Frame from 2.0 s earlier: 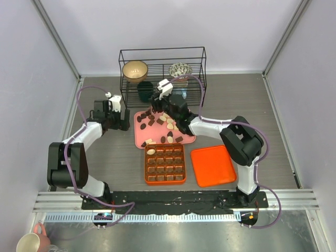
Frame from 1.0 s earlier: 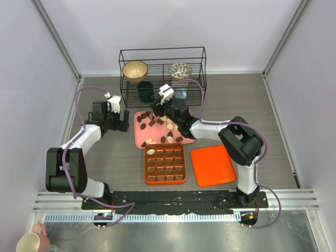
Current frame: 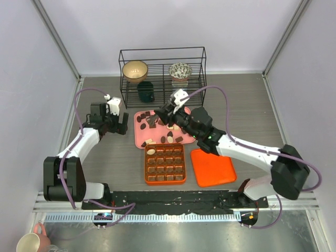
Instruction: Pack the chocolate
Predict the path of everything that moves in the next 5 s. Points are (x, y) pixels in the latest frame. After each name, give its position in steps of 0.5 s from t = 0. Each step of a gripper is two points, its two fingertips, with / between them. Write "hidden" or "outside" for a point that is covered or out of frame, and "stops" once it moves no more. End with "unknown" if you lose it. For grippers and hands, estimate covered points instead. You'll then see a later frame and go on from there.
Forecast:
metal tongs: (159, 116) (165, 132) (165, 134) (165, 125) (164, 112) (164, 111) (164, 114) (164, 117) (168, 118) (169, 117) (172, 132)
dark oval chocolate: (151, 121) (159, 142) (161, 148) (160, 152) stops
brown rectangular chocolate: (161, 122) (161, 122) (161, 122) (161, 122) (161, 122) (161, 123) (160, 123) (160, 124) (162, 125) (161, 124) (165, 141)
robot's left gripper: (110, 124)/(127, 128) (110, 124)/(126, 129) (107, 126)/(124, 131) (106, 127)/(123, 132) stops
robot's right gripper: (156, 109)/(159, 106) (161, 130)/(164, 127) (159, 133)/(164, 128) (161, 126)/(164, 123) (161, 108)/(165, 106) (158, 107)/(165, 101) (157, 107)/(163, 103) (159, 114)/(165, 110) (163, 116)/(168, 112) (164, 110)/(168, 107) (167, 133)/(171, 128)

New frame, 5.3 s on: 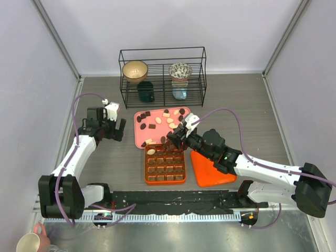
metal tongs: (175, 137) (173, 135) (154, 119) (153, 110) (151, 112) (154, 113) (161, 111) (175, 121) (182, 130) (173, 126) (157, 115)
dark square chocolate: (152, 127) (152, 127) (152, 127) (152, 127) (152, 127) (154, 127) (158, 124) (169, 135) (177, 147) (177, 150) (177, 151)
robot's right gripper: (167, 135)/(173, 129) (167, 133)/(172, 127) (149, 117)/(155, 111) (147, 108)/(154, 102) (146, 111)/(152, 106) (148, 110)/(153, 107) (154, 109)/(157, 106) (174, 117)/(177, 114) (176, 128)/(180, 125) (174, 130)/(179, 125) (153, 114)/(156, 110)

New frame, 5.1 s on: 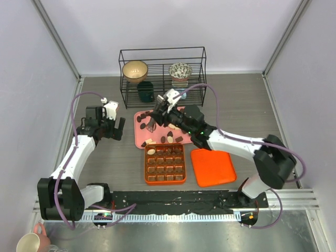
metal tongs: (155, 114) (143, 111) (143, 113) (143, 113) (145, 114) (153, 125) (152, 137) (151, 141) (148, 133) (143, 120) (141, 120)
dark oval chocolate: (143, 126) (143, 126) (143, 126) (143, 126) (145, 128) (149, 140) (149, 153) (150, 158) stops
robot's right gripper: (149, 113)/(153, 109) (138, 111)/(144, 105) (137, 113)/(143, 107) (137, 112)/(142, 107) (139, 113)/(143, 109) (149, 119)/(153, 114) (148, 137)/(151, 132) (144, 142)/(148, 136) (144, 139)/(149, 132) (137, 117)/(141, 112) (135, 122)/(141, 116)

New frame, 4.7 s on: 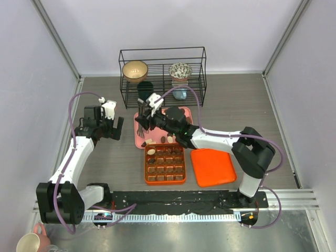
dark round chocolate: (144, 144) (144, 144) (144, 144) (144, 144) (145, 143) (146, 140) (147, 138) (146, 139) (146, 139) (146, 139) (147, 136)
robot's right gripper: (135, 118)/(140, 113) (136, 123)/(141, 117) (136, 124)/(141, 118) (134, 125)/(139, 119) (134, 123)/(137, 120) (138, 118)/(140, 115) (140, 113)/(142, 111) (136, 122)/(141, 116) (135, 122)/(141, 115) (139, 125)/(145, 118) (140, 123)/(144, 119)

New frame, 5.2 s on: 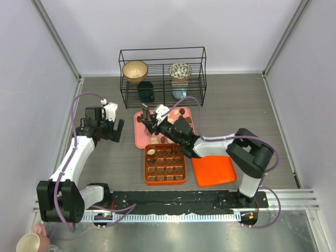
metal tongs: (146, 120) (162, 125) (161, 134) (160, 140) (161, 141) (153, 136) (142, 131) (136, 129) (135, 127) (137, 123) (144, 119)
dark round chocolate: (148, 134) (158, 140) (159, 149) (160, 157) (160, 160) stops
robot's left gripper: (102, 130)/(120, 135) (102, 130)/(120, 135) (102, 130)/(119, 136) (102, 130)/(119, 135) (102, 129)/(120, 135) (106, 118)/(124, 124) (121, 103)/(139, 112) (123, 104)/(141, 114) (122, 101)/(140, 112) (122, 102)/(140, 113) (106, 100)/(126, 108)
robot's right gripper: (142, 119)/(146, 115) (156, 125)/(159, 120) (155, 138)/(158, 133) (154, 142)/(158, 136) (154, 143)/(159, 136) (152, 139)/(155, 135) (136, 132)/(139, 129) (132, 129)/(134, 126) (130, 127)/(133, 123) (132, 120)/(134, 118) (136, 117)/(138, 115)

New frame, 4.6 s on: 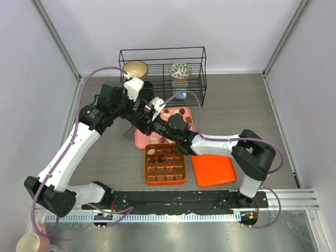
metal tongs: (138, 122) (146, 117) (175, 102) (179, 104) (182, 106) (183, 109) (185, 111) (183, 109) (175, 133) (175, 143) (175, 144)
brown square chocolate: (188, 120) (188, 120) hidden hidden hidden hidden (184, 119) (174, 115) (166, 142) (169, 155) (169, 158)
robot's left gripper: (122, 102)/(140, 113) (95, 101)/(115, 106) (105, 124)/(122, 130) (104, 129)/(122, 136) (103, 129)/(121, 135) (102, 130)/(120, 136) (102, 130)/(119, 136) (102, 131)/(119, 138) (101, 134)/(119, 141) (97, 139)/(115, 146) (96, 139)/(114, 145)
robot's right gripper: (133, 120)/(134, 118) (141, 114)/(143, 112) (177, 94)/(179, 93) (181, 99)/(186, 98) (179, 102)/(186, 99) (178, 105)/(185, 103) (181, 106)/(185, 105) (178, 103)/(182, 102) (170, 134)/(173, 131) (168, 140)/(171, 137) (169, 140)/(172, 136)

